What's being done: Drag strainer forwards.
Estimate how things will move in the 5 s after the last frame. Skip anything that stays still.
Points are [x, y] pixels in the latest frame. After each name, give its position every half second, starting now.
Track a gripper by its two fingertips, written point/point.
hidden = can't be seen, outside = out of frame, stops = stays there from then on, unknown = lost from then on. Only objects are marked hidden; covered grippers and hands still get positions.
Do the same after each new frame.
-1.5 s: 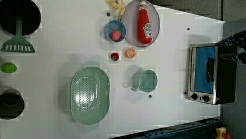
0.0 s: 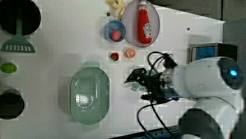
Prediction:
green oval strainer: [90, 96] [90, 96] [91, 95] [91, 93] [91, 87] [90, 70] [89, 54] [89, 42] [89, 33] stops
black robot gripper: [124, 83]/[141, 98] [107, 75]/[119, 94] [93, 73]/[101, 92] [87, 73]/[92, 92] [83, 65]/[86, 84] [81, 47]/[83, 68] [82, 30]/[83, 51] [84, 16]/[84, 38] [86, 4]/[85, 27] [108, 9]/[112, 33] [137, 16]/[145, 40]

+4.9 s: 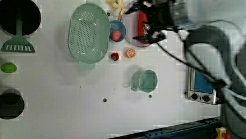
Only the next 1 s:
black robot gripper: [125, 13]/[133, 38] [174, 23]/[182, 45] [214, 31]/[221, 51]

